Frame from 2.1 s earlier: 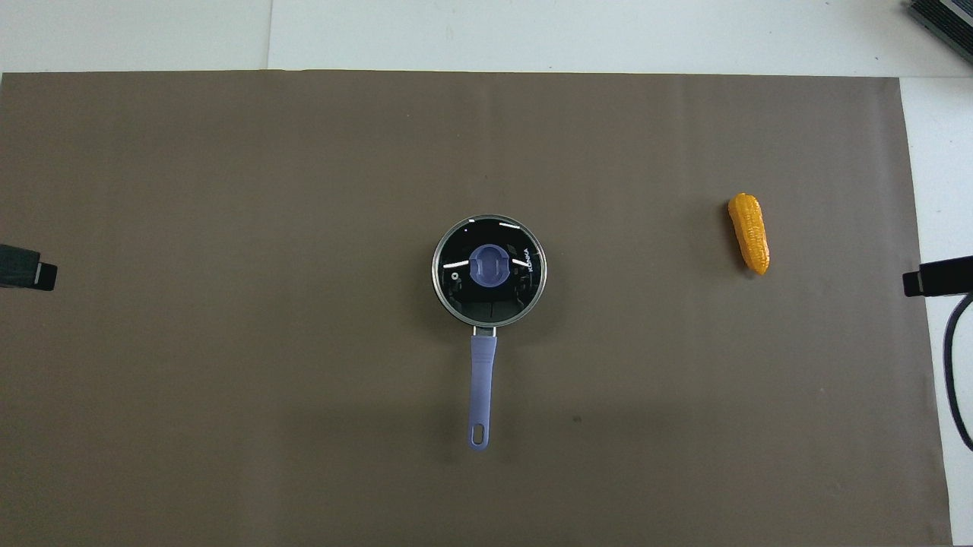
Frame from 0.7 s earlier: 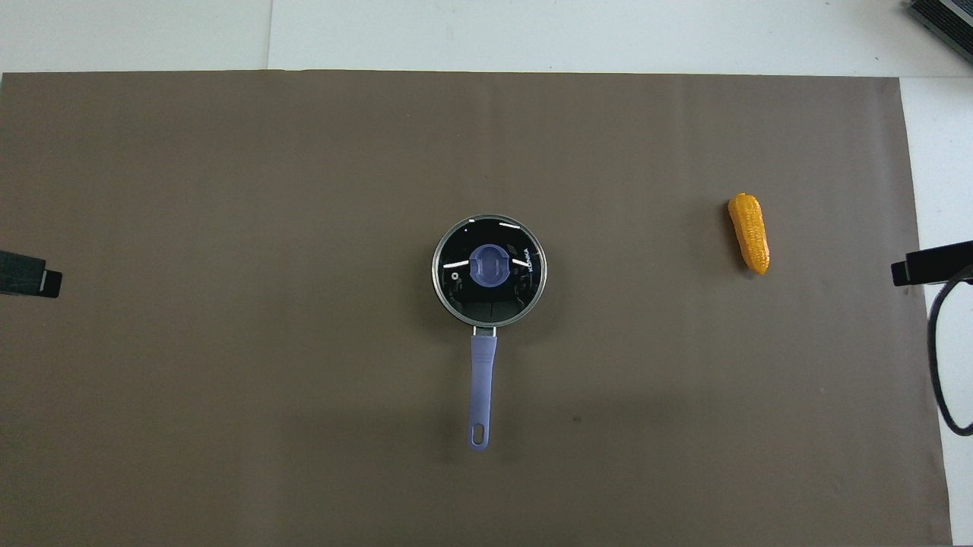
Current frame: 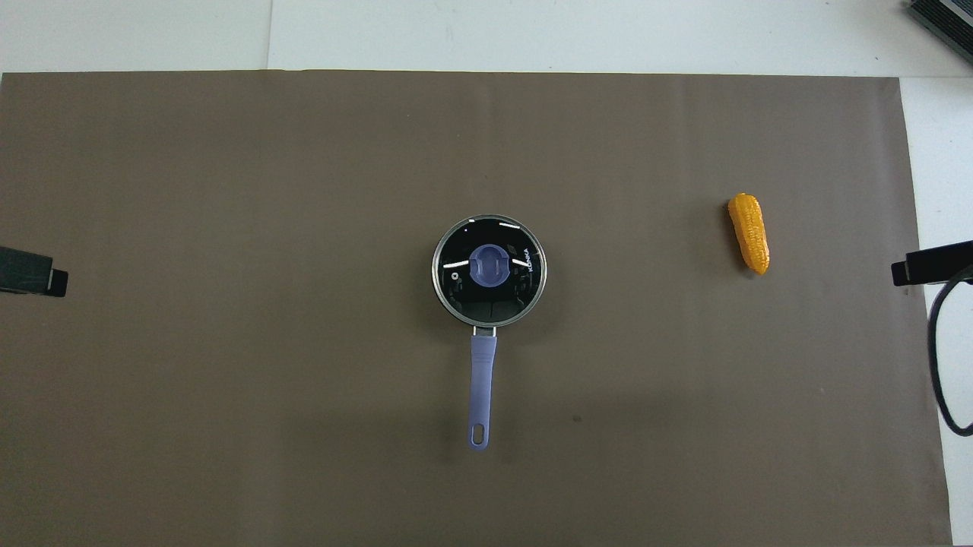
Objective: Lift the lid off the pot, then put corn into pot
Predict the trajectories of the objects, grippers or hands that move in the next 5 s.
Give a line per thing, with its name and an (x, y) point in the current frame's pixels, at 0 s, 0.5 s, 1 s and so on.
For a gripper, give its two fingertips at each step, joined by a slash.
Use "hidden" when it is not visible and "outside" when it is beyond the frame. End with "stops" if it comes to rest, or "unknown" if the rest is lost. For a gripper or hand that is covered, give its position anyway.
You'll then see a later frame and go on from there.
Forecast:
robot's left gripper: (52, 283)/outside (61, 284)/outside (59, 284)/outside (65, 285)/outside (72, 286)/outside (110, 274)/(10, 265) (255, 238)/(167, 225) (409, 251)/(332, 238) (484, 255)/(419, 247) (508, 256)/(446, 252) (521, 261)/(462, 260)
robot's right gripper: outside/(900, 274) outside/(900, 274) outside/(900, 274) outside/(900, 274) outside/(900, 274) outside/(910, 273) (903, 229)/(827, 234) (798, 190)/(740, 194) (788, 206)/(734, 209) (778, 211)/(725, 214) (758, 213)/(734, 214)

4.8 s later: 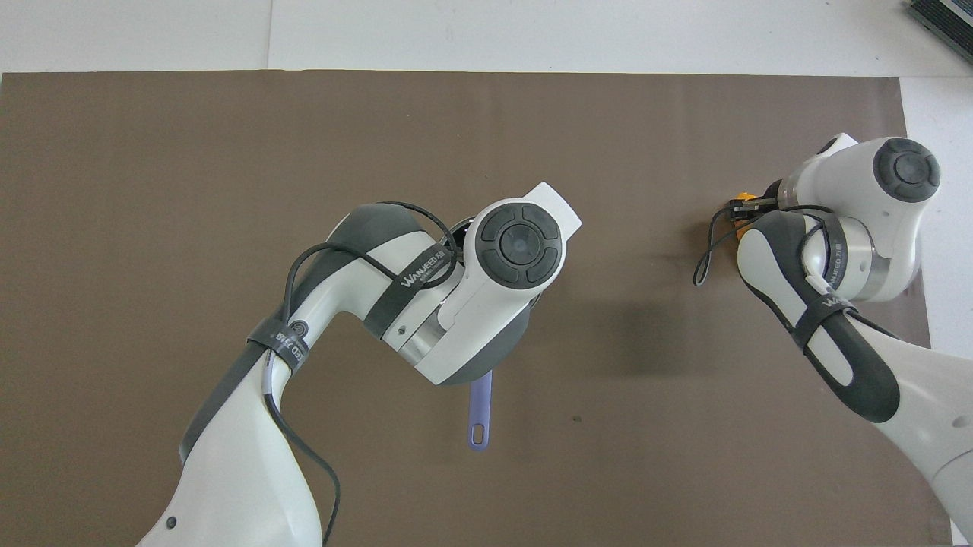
glass lid with blue knob: (488, 269) (488, 269) (488, 269) (488, 269) (469, 258) (417, 237) (339, 212) (307, 219) (285, 217) (268, 216) (245, 213)
yellow corn cob: (748, 232) (751, 228) (787, 222) (820, 226) (804, 264) (737, 286) (594, 288) (494, 281) (482, 277) stops
robot's left gripper: (524, 261)/(464, 259) (518, 266)/(459, 264) (517, 264)/(460, 263) (506, 262)/(469, 262) (498, 255)/(459, 255) (427, 221)/(387, 226) (344, 201)/(306, 205) (316, 211)/(277, 210) (291, 210)/(253, 207) (287, 211)/(248, 208) (271, 208)/(232, 207)
robot's right gripper: (763, 213)/(731, 215) (758, 210)/(734, 212) (794, 198)/(767, 200) (831, 200)/(800, 202) (845, 249)/(812, 250) (755, 253)/(724, 255) (605, 261)/(576, 261) (510, 254)/(483, 253) (498, 251)/(472, 251) (501, 258)/(475, 259) (501, 261)/(476, 262)

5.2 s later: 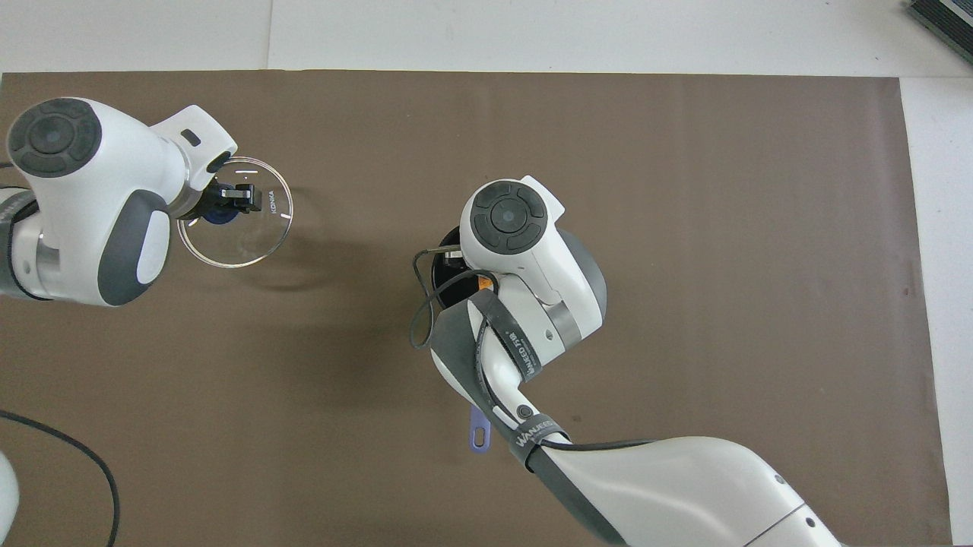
glass lid with blue knob: (236, 211) (196, 225) (197, 239) (205, 246) stops
robot's left gripper: (243, 204)/(205, 204) (202, 217)/(166, 216) (202, 232)/(167, 232) (211, 239)/(177, 238) (218, 236)/(164, 235) (190, 198)/(125, 194) (111, 192)/(26, 186) (64, 275)/outside (63, 277)/outside stops
robot's right gripper: (503, 260)/(478, 261) (502, 251)/(477, 252) (495, 252)/(470, 252) (511, 250)/(456, 253) (587, 212)/(522, 210) (761, 207)/(687, 204) (899, 227)/(818, 226) (935, 251)/(850, 248) (960, 253)/(873, 249) (954, 255)/(865, 253) (944, 259)/(858, 256)

